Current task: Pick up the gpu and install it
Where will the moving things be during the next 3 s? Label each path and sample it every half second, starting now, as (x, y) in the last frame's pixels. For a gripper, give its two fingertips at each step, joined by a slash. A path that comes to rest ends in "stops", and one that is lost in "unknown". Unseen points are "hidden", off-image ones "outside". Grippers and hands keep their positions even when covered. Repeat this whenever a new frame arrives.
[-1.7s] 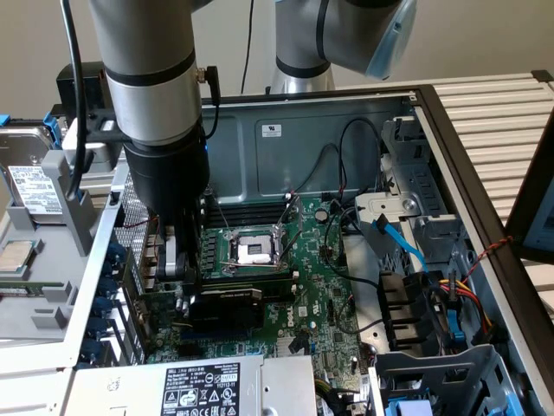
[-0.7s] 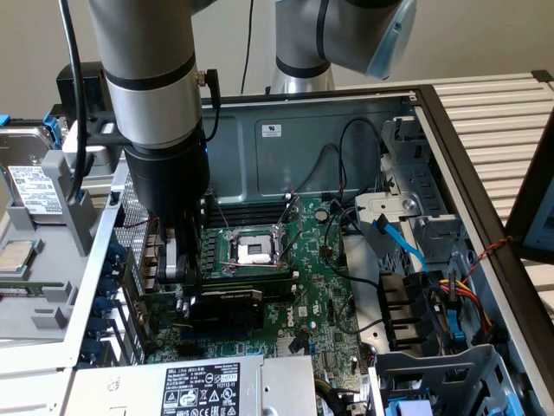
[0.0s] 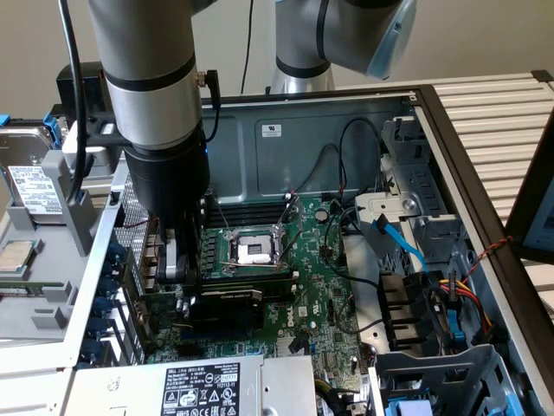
black two-finger gripper: (177, 298)/(177, 290) (177, 298)/(177, 290) (176, 296)/(177, 287) (175, 290)/(176, 279) (173, 285)/(175, 272) (172, 279)/(175, 264) (171, 276)/(174, 259)

